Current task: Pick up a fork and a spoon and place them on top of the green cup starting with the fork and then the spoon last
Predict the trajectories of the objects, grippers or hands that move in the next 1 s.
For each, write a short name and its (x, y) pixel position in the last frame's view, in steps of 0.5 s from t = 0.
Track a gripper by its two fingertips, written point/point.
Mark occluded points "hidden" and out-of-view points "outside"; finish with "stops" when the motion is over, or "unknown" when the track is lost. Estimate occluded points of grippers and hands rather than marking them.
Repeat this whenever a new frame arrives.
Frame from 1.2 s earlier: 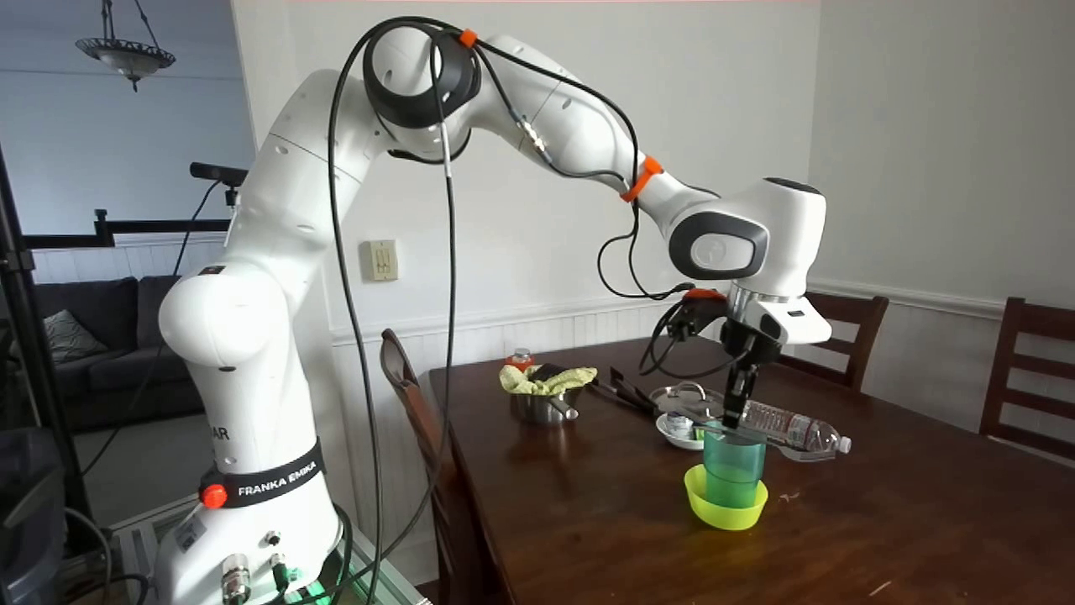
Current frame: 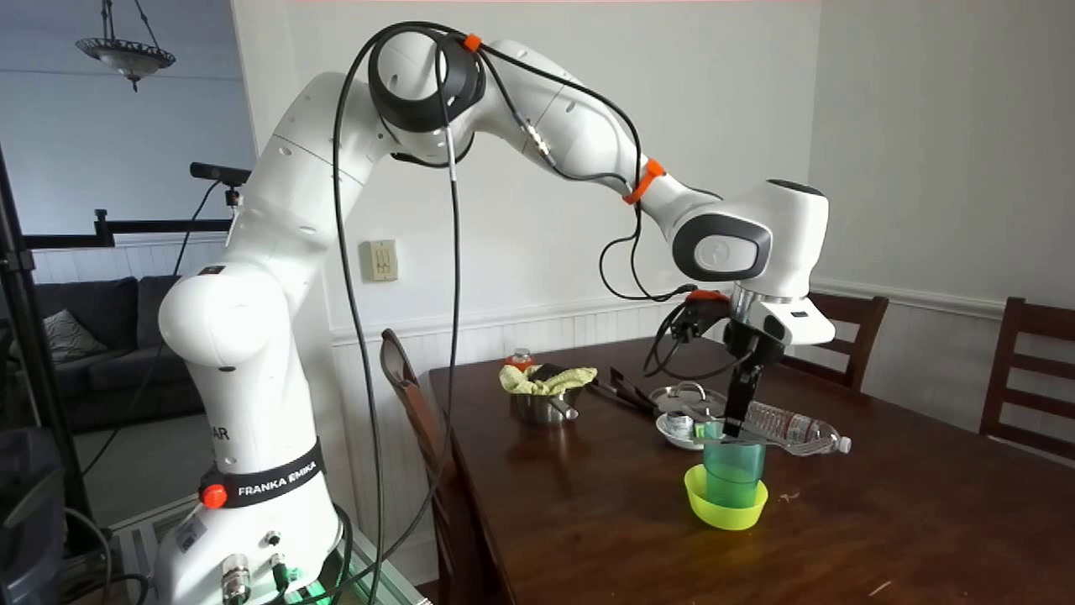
gripper: (731, 435)/(740, 408) (734, 428)/(742, 399) (742, 387)/(740, 362)

